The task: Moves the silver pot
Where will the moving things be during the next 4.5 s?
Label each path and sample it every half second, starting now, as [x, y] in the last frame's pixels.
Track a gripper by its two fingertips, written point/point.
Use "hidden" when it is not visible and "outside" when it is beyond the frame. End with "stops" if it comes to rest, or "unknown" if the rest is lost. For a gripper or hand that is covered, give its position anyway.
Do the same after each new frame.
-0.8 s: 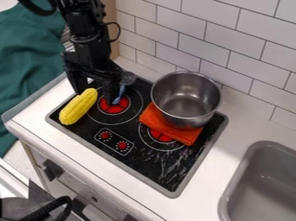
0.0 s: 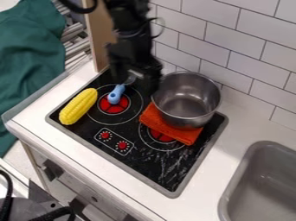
silver pot: [185, 100] [185, 100] [185, 97] [185, 95] [184, 93] [142, 94] [101, 115] [102, 121] [103, 121] [106, 121]
black robot gripper: [119, 82]/[150, 94] [145, 79]/[171, 92] [147, 81]/[166, 90] [149, 82]/[161, 89] [151, 84]/[156, 87] [108, 90]/[113, 92] [68, 113]/[73, 116] [69, 119]/[75, 122] [70, 119]/[76, 122] [71, 116]/[82, 119]

